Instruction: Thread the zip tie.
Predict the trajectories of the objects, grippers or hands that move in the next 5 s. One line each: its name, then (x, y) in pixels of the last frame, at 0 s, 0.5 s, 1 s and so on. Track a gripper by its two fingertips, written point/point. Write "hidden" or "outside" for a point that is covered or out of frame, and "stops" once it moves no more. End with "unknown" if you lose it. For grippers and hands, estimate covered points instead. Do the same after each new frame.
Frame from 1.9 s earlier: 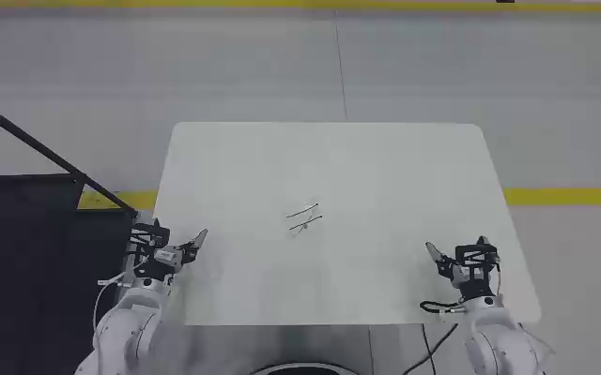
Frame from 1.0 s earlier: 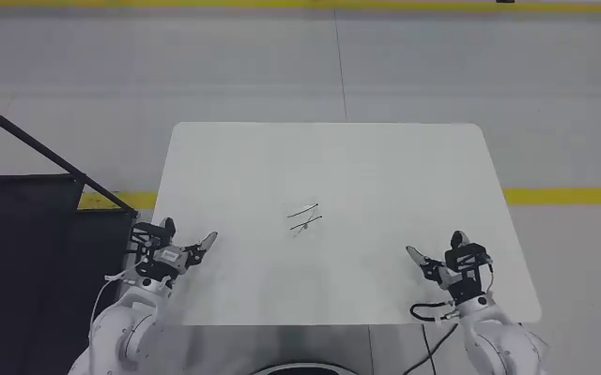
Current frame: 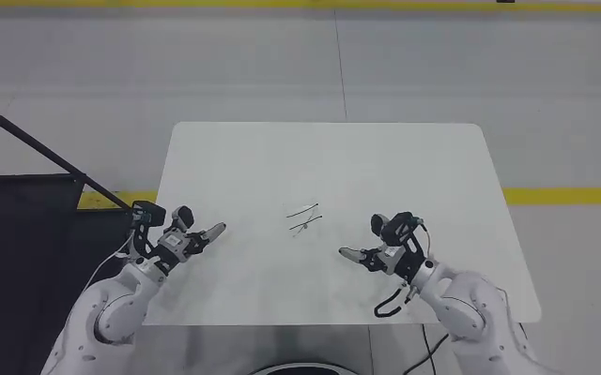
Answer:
black zip tie: (306, 223) (306, 223) (306, 223) (306, 223) (306, 223) (306, 223) (306, 223) (303, 232) (300, 250) (297, 267) (295, 272)
robot's left gripper: (186, 210)/(226, 227) (213, 213)/(239, 227) (221, 218)/(237, 229) (224, 219)/(236, 227) (224, 219)/(236, 227) (224, 219)/(236, 227) (224, 219)/(236, 227) (225, 220)/(237, 227) (245, 235)/(245, 253) (250, 240)/(253, 263) (269, 245)/(273, 275)
robot's right gripper: (339, 253)/(375, 218) (319, 243)/(349, 217) (317, 232)/(344, 215) (315, 217)/(342, 212) (316, 214)/(328, 213) (314, 213)/(326, 213) (319, 213)/(319, 213) (321, 212)/(321, 212) (314, 244)/(314, 244) (309, 257)/(309, 257) (301, 263)/(301, 263)

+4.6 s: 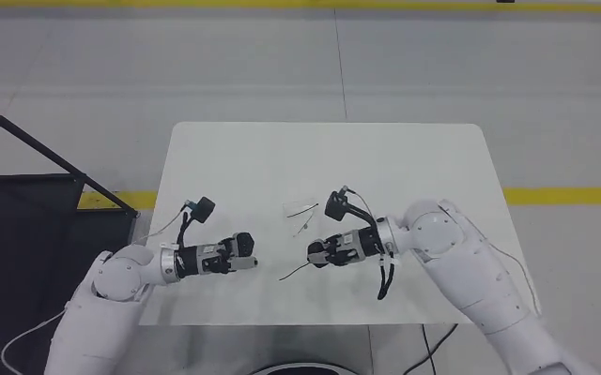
black zip tie: (297, 270) (294, 272) (292, 274) (290, 276) (286, 277) (285, 279) (282, 256) (283, 242) (289, 236) (292, 232) (294, 231)
robot's left gripper: (252, 241)/(255, 264) (272, 247)/(277, 280) (289, 265)/(291, 278) (292, 265)/(294, 276) (292, 264)/(294, 278) (294, 270)/(294, 271) (289, 247)/(289, 247) (285, 235)/(285, 235) (294, 223)/(294, 223) (297, 221)/(297, 222) (298, 220)/(298, 221)
robot's right gripper: (307, 258)/(307, 258) (300, 263)/(300, 263) (297, 263)/(297, 263) (296, 262)/(296, 262) (294, 263)/(294, 262) (294, 263)/(294, 263) (312, 257)/(316, 233) (313, 269)/(317, 239) (312, 268)/(305, 246) (292, 254)/(292, 242) (290, 250)/(291, 245)

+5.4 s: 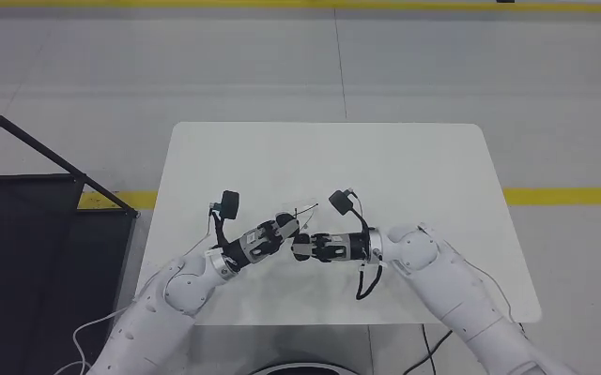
black zip tie: (297, 230) (299, 234) (300, 242) (297, 247) (295, 247) (296, 247) (296, 247) (296, 247) (296, 247) (280, 237) (274, 233)
robot's left gripper: (299, 220)/(299, 220) (284, 214)/(291, 237) (272, 218)/(270, 241) (277, 217)/(276, 239) (289, 219)/(290, 236) (294, 225)/(295, 237) (297, 230)/(297, 235) (298, 233)/(298, 233) (298, 232)/(298, 233) (284, 224)/(284, 224) (273, 220)/(273, 220)
robot's right gripper: (291, 247)/(291, 247) (296, 253)/(296, 253) (301, 262)/(301, 262) (297, 267)/(297, 267) (296, 265)/(296, 264) (296, 261)/(296, 261) (296, 261)/(296, 261) (296, 261)/(296, 261) (296, 261)/(296, 261) (305, 249)/(314, 234) (305, 235)/(322, 222)

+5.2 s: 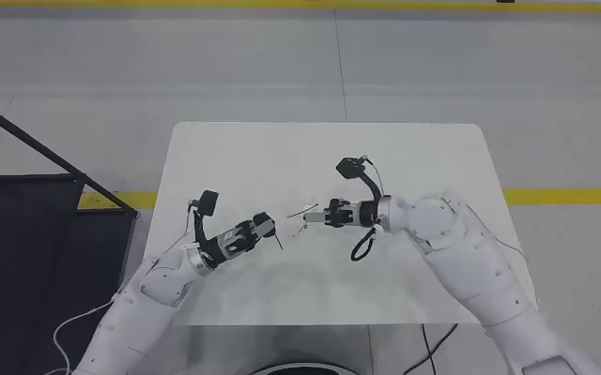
black zip tie: (303, 211) (303, 211) (303, 211) (303, 211) (303, 211) (302, 211) (302, 211) (303, 210) (303, 206) (313, 213) (320, 231)
robot's right gripper: (305, 217)/(332, 209) (306, 208)/(335, 207) (308, 201)/(327, 202) (310, 200)/(321, 200) (312, 200)/(318, 201) (312, 201)/(317, 201) (312, 201)/(317, 202) (314, 203)/(317, 203) (316, 199)/(317, 199) (327, 207)/(328, 207) (339, 226)/(339, 226)

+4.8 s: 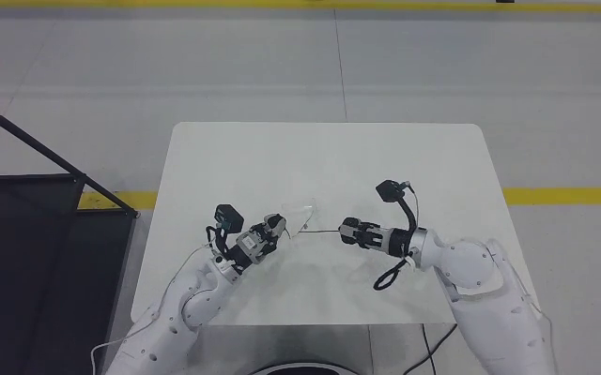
black zip tie: (321, 232) (319, 231) (316, 227) (313, 225) stops
robot's right gripper: (339, 227)/(339, 227) (337, 228)/(337, 228) (335, 226)/(335, 226) (332, 222)/(332, 222) (331, 222)/(331, 222) (331, 221)/(331, 221) (331, 222)/(331, 222) (330, 222)/(330, 222) stops

